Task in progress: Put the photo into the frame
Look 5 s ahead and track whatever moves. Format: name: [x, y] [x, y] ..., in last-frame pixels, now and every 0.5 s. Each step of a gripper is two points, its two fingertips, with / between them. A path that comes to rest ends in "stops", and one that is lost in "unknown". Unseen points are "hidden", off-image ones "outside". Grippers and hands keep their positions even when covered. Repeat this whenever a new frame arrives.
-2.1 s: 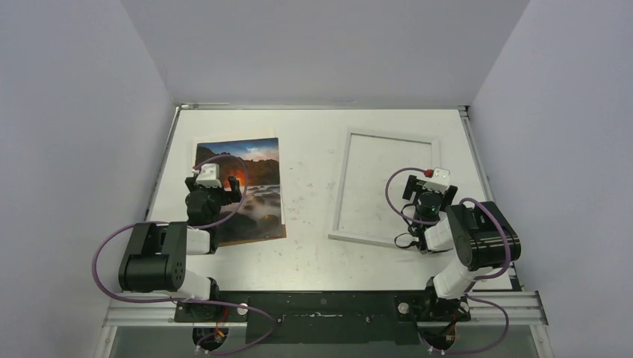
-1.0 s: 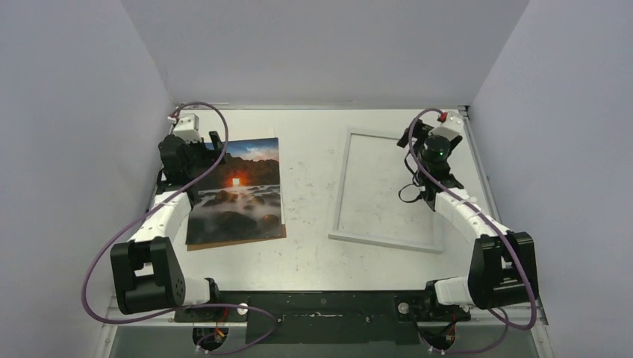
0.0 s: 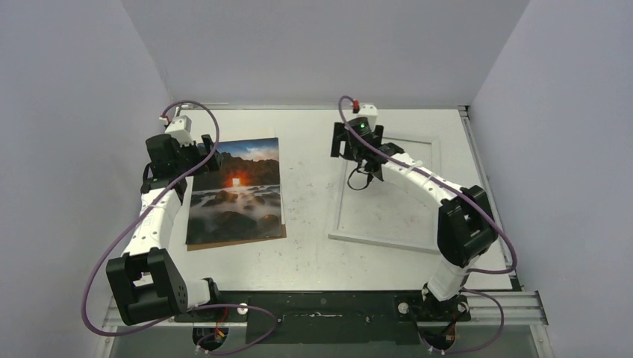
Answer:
white picture frame: [389, 188] [389, 188] [389, 188] [381, 182] [359, 165] [341, 151] [323, 143] [317, 141] [337, 145] [345, 156] [345, 164]
robot's left gripper: [194, 160]/[221, 156] [196, 164]/[223, 160] [197, 166]/[224, 162] [197, 166]/[224, 162] [198, 168]/[224, 162] [199, 167]/[225, 160] [201, 167]/[226, 159] [202, 166]/[227, 159] [208, 166]/[234, 160] stops
robot's right gripper: [338, 147]/[365, 149] [326, 175]/[351, 175] [327, 185]/[347, 185] [336, 188]/[343, 188] [315, 161]/[323, 162] [298, 134]/[306, 136] [301, 111]/[305, 116] [303, 112]/[306, 117] [361, 104]/[365, 117] [379, 129]/[385, 144] [391, 146]/[396, 160]

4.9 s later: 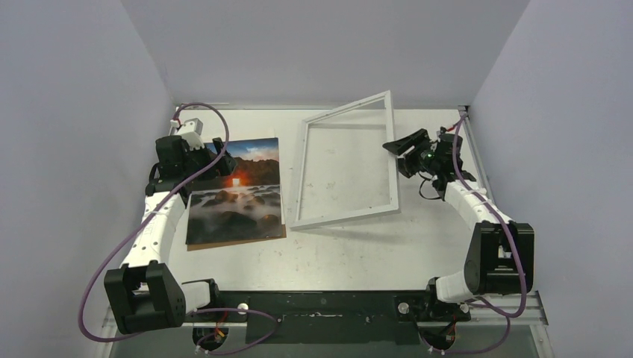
white picture frame: [345, 162] [344, 169] [344, 174] [345, 178] [345, 181] [346, 181] [352, 182] [372, 187] [376, 190] stops
robot's left gripper: [209, 166]/[235, 161] [208, 166]/[235, 162] [207, 167]/[234, 164] [209, 170]/[235, 167] [209, 176]/[235, 171] [207, 177]/[233, 172] [207, 177]/[233, 172] [211, 181]/[236, 177] [189, 173]/[216, 170] [160, 191]/[177, 189] [159, 202]/[175, 201]
robot's right gripper: [385, 145]/[390, 159] [393, 158]/[397, 169] [396, 179]/[399, 188] [396, 169]/[407, 184] [302, 156]/[331, 160] [288, 180]/[311, 179] [301, 183]/[309, 183] [325, 195]/[332, 195] [308, 179]/[332, 180] [263, 193]/[291, 191] [265, 199]/[291, 199]

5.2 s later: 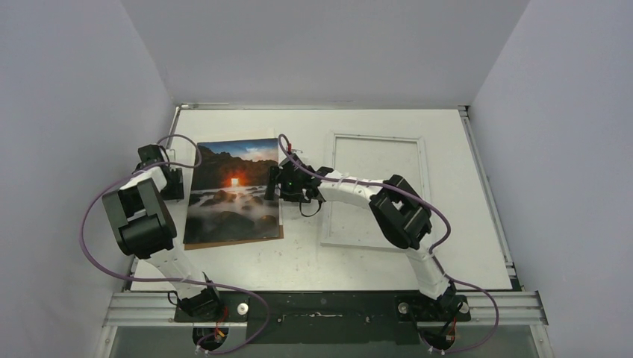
robot's left gripper: [162, 201]/[177, 199] [174, 197]/[189, 195] [180, 196]/[191, 195] [183, 198]/[192, 197] [183, 199]/[192, 198] [185, 200]/[192, 200] [185, 201]/[193, 201] [187, 202]/[195, 201] stops
robot's right gripper: [266, 197]/[292, 199] [261, 194]/[286, 198] [262, 192]/[286, 198] [255, 181]/[278, 188] [247, 175]/[265, 183] [247, 182]/[263, 190] [273, 203]/[289, 215] [270, 202]/[289, 214] [275, 204]/[300, 210] [267, 209]/[291, 214] [256, 204]/[278, 211]

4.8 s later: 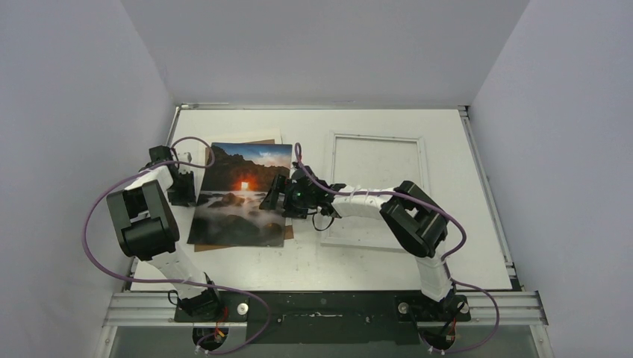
robot's left gripper: [189, 204]/[195, 204] [189, 205]/[195, 204] [186, 192]/[191, 191] [192, 192]/[197, 192] stops
robot's right gripper: [260, 207]/[282, 214] [266, 196]/[289, 201] [277, 178]/[300, 182] [266, 179]/[289, 183] [265, 178]/[287, 184] [256, 167]/[275, 175] [253, 175]/[268, 184] [256, 181]/[270, 191] [260, 183]/[268, 190] [262, 184]/[266, 186] [265, 183]/[267, 184]

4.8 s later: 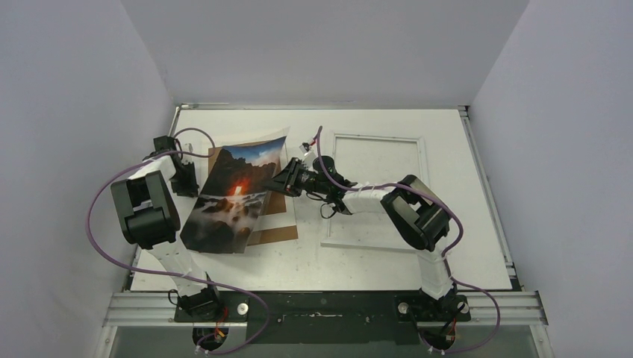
white picture frame: [378, 191] [378, 191] [378, 191] [378, 191] [378, 191] [378, 191] [378, 191] [378, 191] [378, 191] [375, 191] [363, 191]
clear plastic sheet: [236, 191] [237, 191] [236, 190] [254, 184] [271, 178] [315, 171] [360, 164] [401, 156] [410, 156] [404, 164] [391, 166]
robot's left gripper: [193, 195]/[197, 195] [191, 196]/[195, 196] [191, 196]/[195, 196] [191, 197]/[195, 196] [191, 197]/[195, 196] [194, 177]/[215, 173] [253, 166]/[276, 164] [303, 171]/[326, 175] [315, 181]/[332, 185] [316, 181]/[327, 184] [304, 180]/[313, 183]
robot's right gripper: [264, 184]/[266, 185] [265, 182]/[268, 185] [266, 183]/[267, 184] [271, 175]/[272, 176] [299, 151]/[301, 151] [336, 141]/[338, 142] [363, 99]/[365, 99] [420, 112]/[422, 112] [423, 116]/[425, 117] [417, 118]/[419, 118] [408, 122]/[410, 123]

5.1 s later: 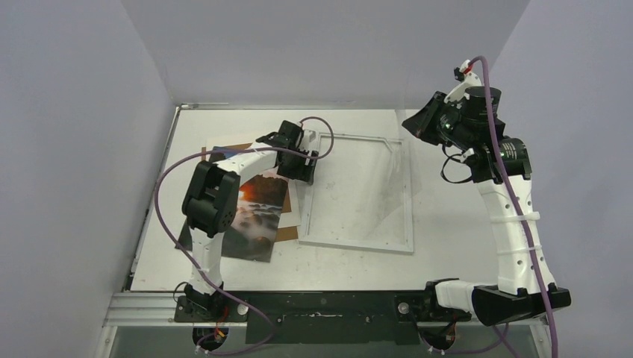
clear plastic sheet: [387, 166] [354, 158] [349, 181] [353, 185] [354, 187] [356, 188] stops
robot's left gripper: [295, 177]/[312, 182] [266, 152]/[286, 149] [262, 172]/[281, 169] [270, 175]/[287, 173] [287, 188]/[302, 190] [290, 196]/[303, 198] stops
robot's right gripper: [405, 123]/[407, 123] [346, 116]/[348, 116] [376, 149]/[377, 149] [390, 162]/[391, 163] [390, 169]/[392, 169] [395, 173]/[396, 174] [399, 175]/[400, 176] [400, 174]/[402, 175] [402, 173]/[404, 175] [404, 179]/[405, 180] [403, 180]/[405, 182]

